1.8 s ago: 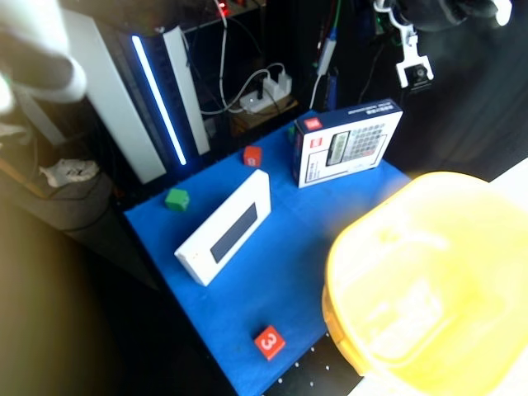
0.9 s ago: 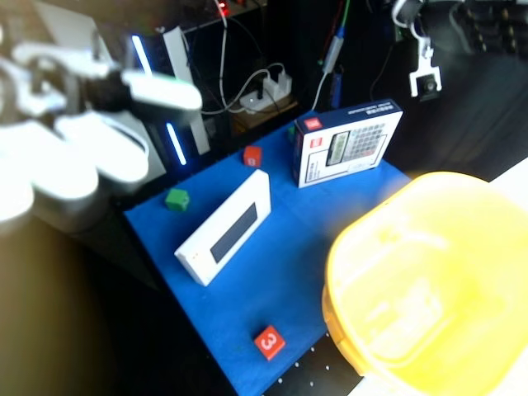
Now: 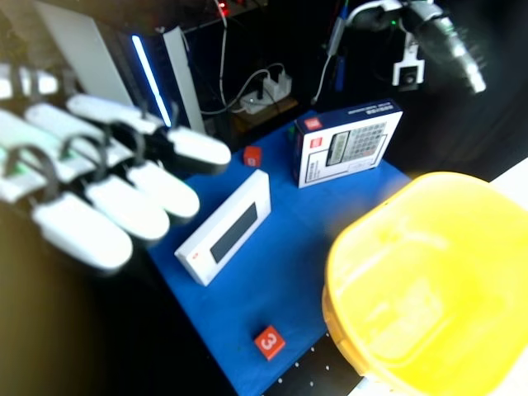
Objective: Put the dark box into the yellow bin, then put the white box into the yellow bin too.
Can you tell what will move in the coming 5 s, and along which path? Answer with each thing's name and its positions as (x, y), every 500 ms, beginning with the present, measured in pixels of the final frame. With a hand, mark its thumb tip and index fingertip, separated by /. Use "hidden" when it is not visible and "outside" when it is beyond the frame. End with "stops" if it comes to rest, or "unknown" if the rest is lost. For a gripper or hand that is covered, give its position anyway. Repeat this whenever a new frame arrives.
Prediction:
dark blue calculator box: (346, 143) (346, 143) (346, 143) (346, 146) (345, 150) (358, 137) (384, 113) (428, 97) (456, 112) (507, 128) (482, 132)
left robot hand: (132, 177)/(230, 157) (135, 185)/(235, 167) (138, 193)/(239, 176) (140, 199)/(241, 184) (140, 199)/(241, 184) (143, 202)/(244, 186) (157, 208)/(257, 193) (182, 213)/(278, 200) (206, 206)/(304, 186) (227, 206)/(326, 189) (243, 188)/(342, 167)
right robot hand: (417, 37)/(482, 89) (385, 61)/(461, 114) (353, 85)/(441, 139) (342, 107)/(401, 153) (353, 118)/(360, 150) (365, 100)/(375, 132) (391, 69)/(410, 100) (421, 45)/(459, 76) (443, 58)/(493, 89) (483, 45)/(526, 91) (456, 107)/(521, 132)

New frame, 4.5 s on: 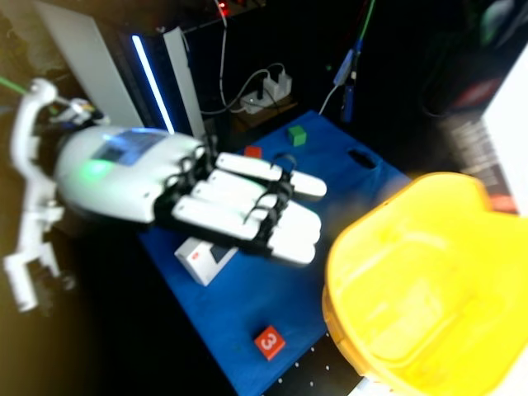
dark blue calculator box: (507, 128) (482, 132) (452, 237) (452, 302) (460, 323) stops
white box: (224, 228) (224, 228) (224, 228) (224, 228) (224, 228) (224, 228) (224, 228) (224, 228) (221, 232) (223, 230) (234, 216)
left robot hand: (227, 206)/(326, 189) (243, 188)/(342, 167) (245, 187)/(343, 166) (243, 185)/(339, 164) (229, 185)/(321, 163) (212, 202)/(296, 192) (209, 210)/(293, 206) (206, 217)/(286, 217) (207, 220)/(263, 221) (210, 218)/(255, 222) (221, 205)/(265, 211)
right robot hand: (483, 45)/(526, 91) (456, 107)/(521, 132) (448, 121)/(525, 109) (446, 128)/(526, 94) (457, 125)/(526, 89) (453, 126)/(526, 80) (454, 101)/(526, 68) (452, 79)/(526, 56) (438, 66)/(522, 48) (422, 66)/(521, 51) (400, 83)/(514, 79)

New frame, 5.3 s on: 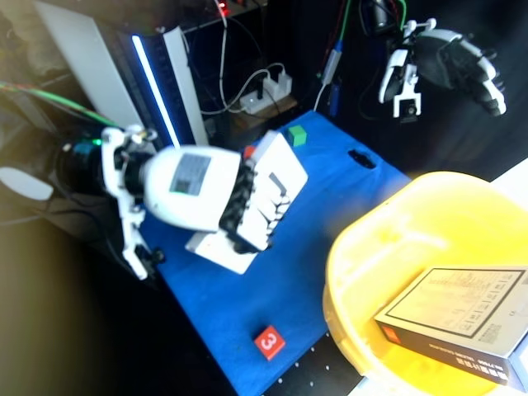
white box: (248, 202) (272, 177) (291, 165) (329, 181) (357, 202) (388, 248) (419, 309) (423, 322) stops
left robot hand: (234, 191)/(279, 195) (254, 163)/(306, 164) (269, 145)/(334, 141) (311, 160)/(382, 152) (342, 181)/(416, 174) (373, 194)/(486, 163) (385, 192)/(526, 147) (374, 188)/(520, 145) (366, 191)/(514, 150) (360, 197)/(506, 158) (354, 203)/(496, 166)
right robot hand: (382, 101)/(502, 113) (371, 111)/(487, 124) (363, 112)/(473, 135) (343, 111)/(445, 142) (320, 108)/(411, 143) (309, 107)/(400, 140) (309, 107)/(408, 135) (309, 107)/(416, 131) (314, 115)/(417, 135) (330, 110)/(446, 131) (348, 103)/(482, 126)

